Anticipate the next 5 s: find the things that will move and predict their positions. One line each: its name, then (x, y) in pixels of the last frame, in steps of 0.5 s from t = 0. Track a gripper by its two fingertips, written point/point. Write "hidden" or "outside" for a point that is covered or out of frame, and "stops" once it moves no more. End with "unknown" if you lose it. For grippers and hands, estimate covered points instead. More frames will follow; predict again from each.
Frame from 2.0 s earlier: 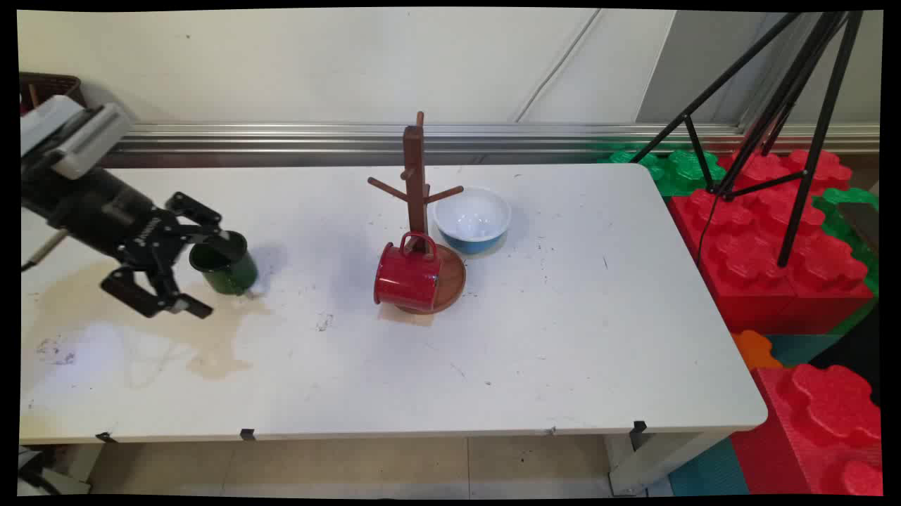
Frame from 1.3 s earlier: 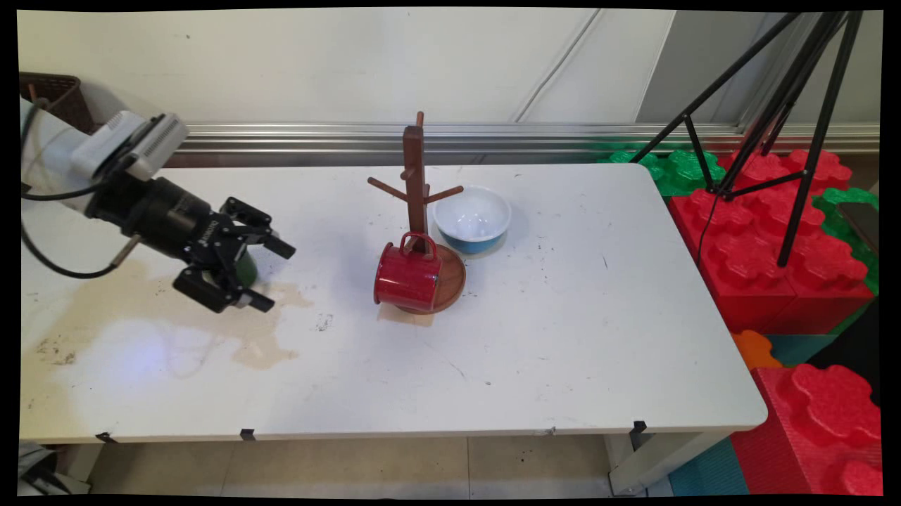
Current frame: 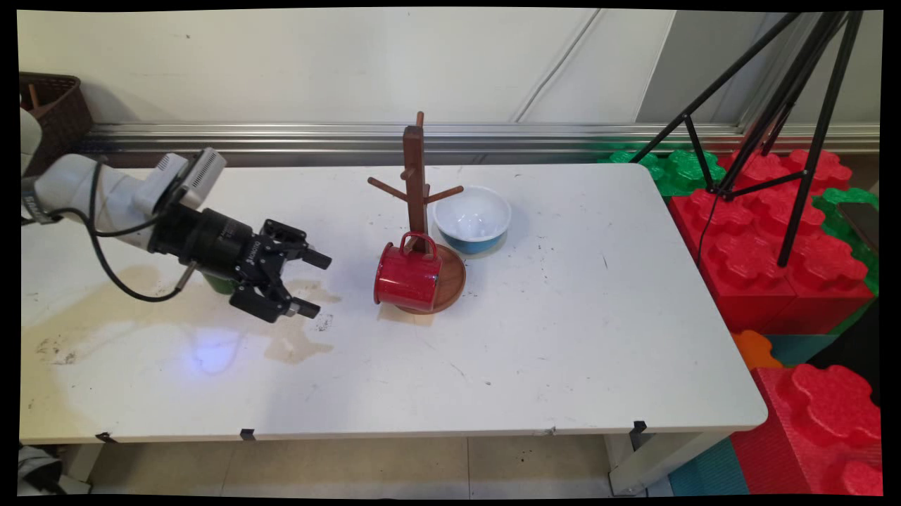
robot gripper: (329, 263)/(318, 312) (345, 266)/(336, 314) (360, 270)/(353, 317) (372, 273)/(368, 319) (381, 273)/(379, 320) (388, 273)/(386, 320) (393, 273)/(392, 320) (399, 286)/(400, 310) (400, 296)/(401, 304) stops

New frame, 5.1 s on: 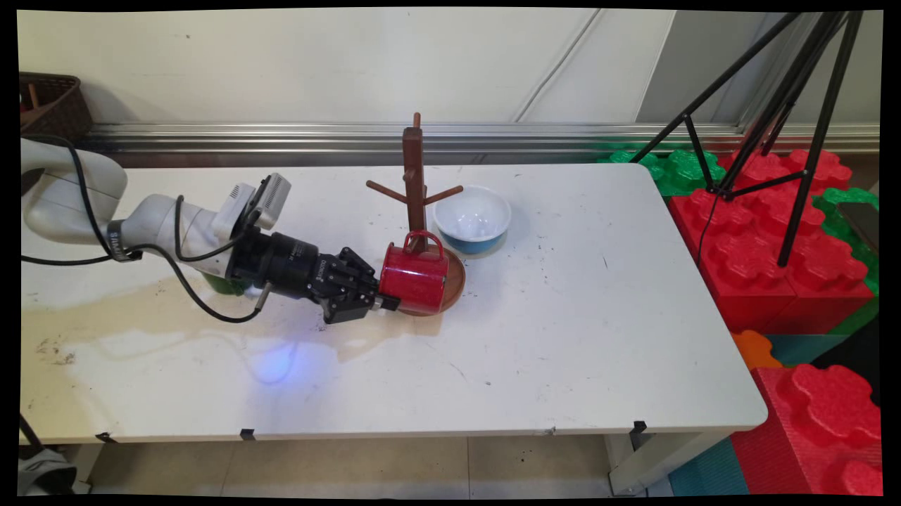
red mug: (414, 277) (414, 283) (414, 289) (406, 302) (386, 312) (361, 320) (332, 317) (303, 311) (273, 304) (252, 300) (231, 303)
robot gripper: (398, 298)/(398, 305) (398, 306)/(397, 313) (397, 314)/(396, 321) (386, 327)/(384, 334) (363, 337)/(362, 344) (336, 344)/(334, 351) (306, 340)/(303, 347) (275, 334)/(272, 341) (243, 327)/(241, 334) (224, 322)/(220, 329) (203, 324)/(199, 331)

